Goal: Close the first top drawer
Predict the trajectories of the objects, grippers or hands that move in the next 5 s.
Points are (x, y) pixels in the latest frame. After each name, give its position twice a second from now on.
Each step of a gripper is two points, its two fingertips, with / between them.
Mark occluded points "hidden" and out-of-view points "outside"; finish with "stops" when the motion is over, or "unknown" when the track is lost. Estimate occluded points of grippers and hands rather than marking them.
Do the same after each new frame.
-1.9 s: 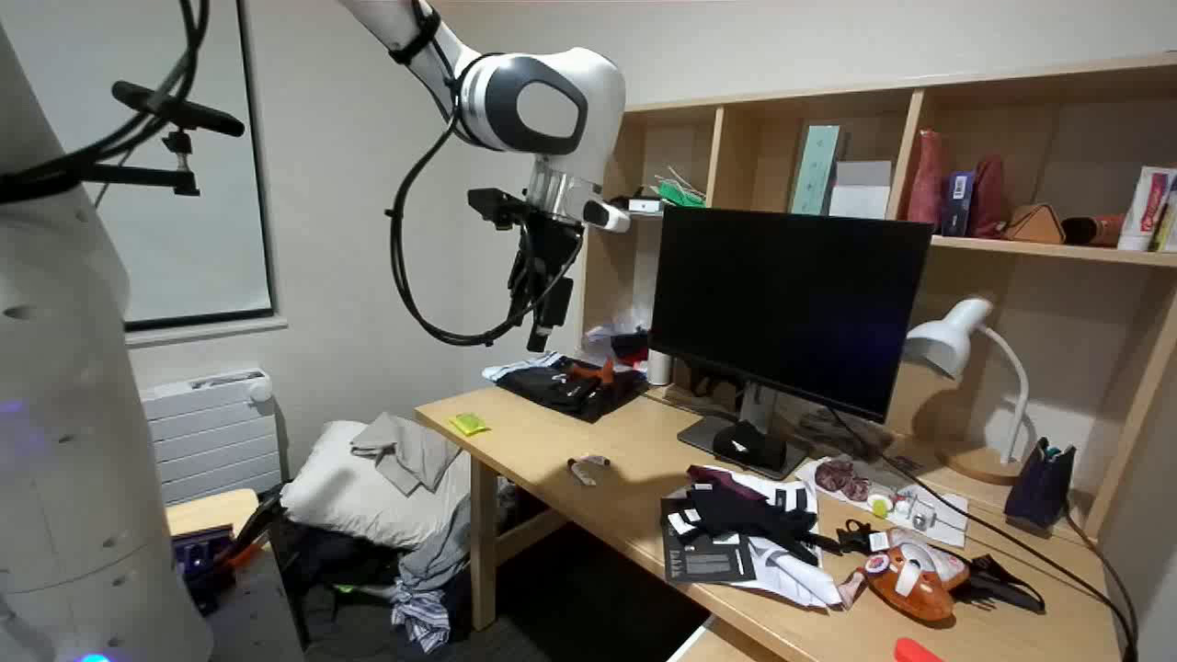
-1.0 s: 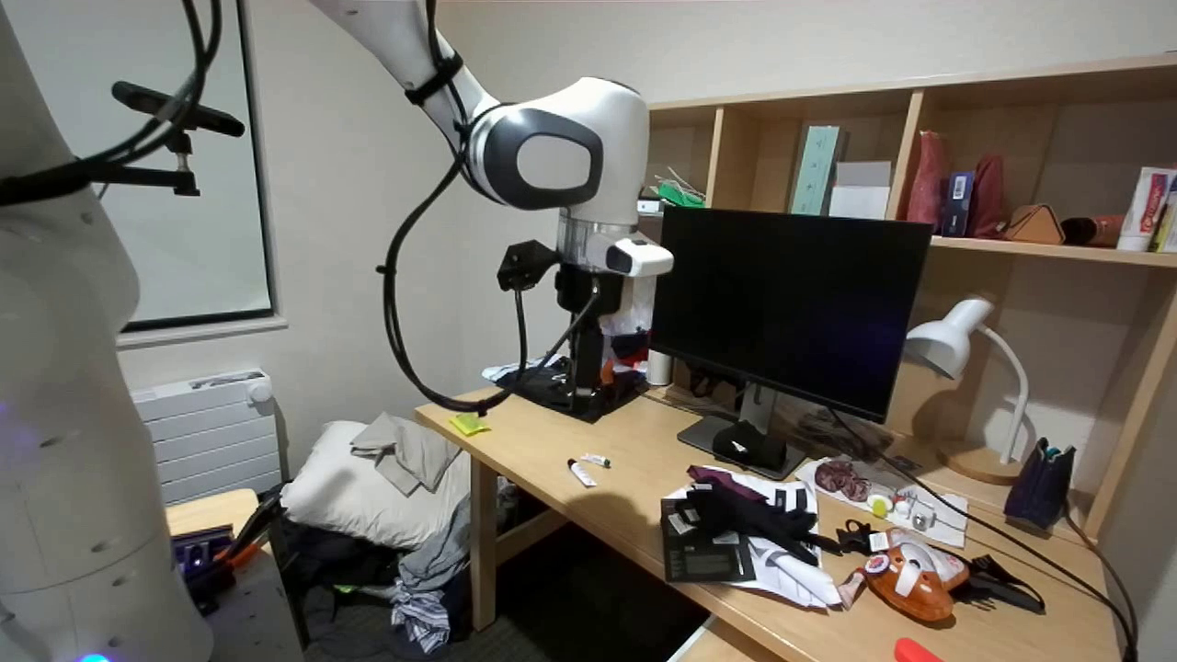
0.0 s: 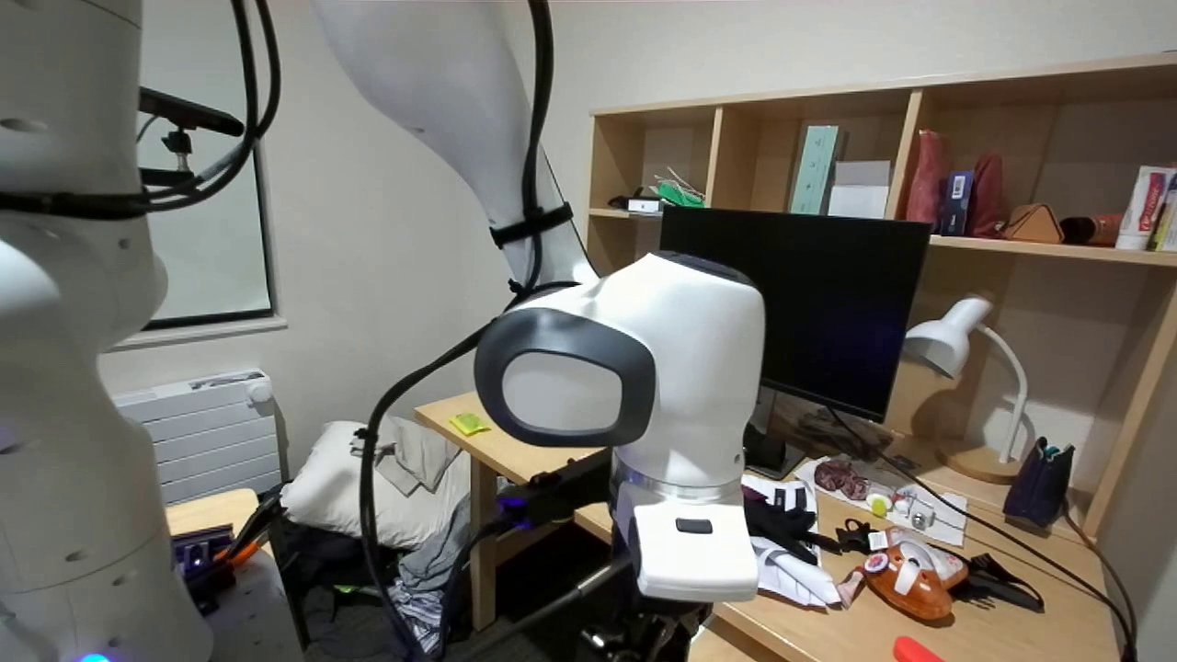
gripper: outside outside/(681, 660) outside outside outside outside outside outside outside outside outside

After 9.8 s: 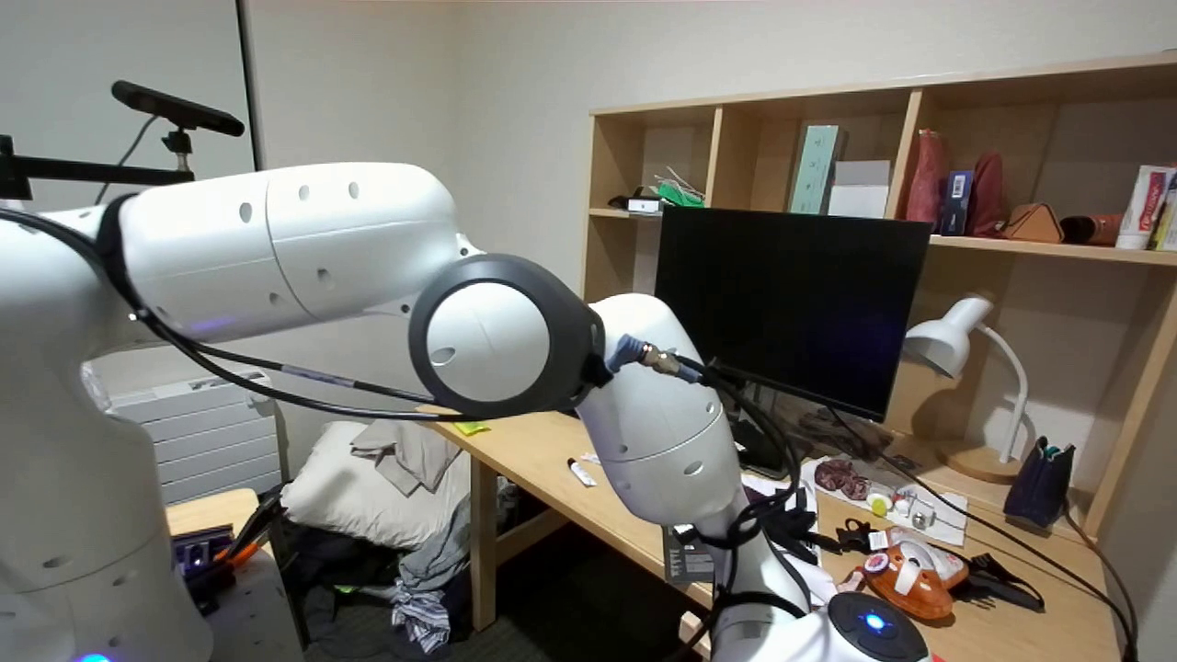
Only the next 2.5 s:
gripper: outside outside outside outside outside/(721, 628) (579, 569)/(550, 514)

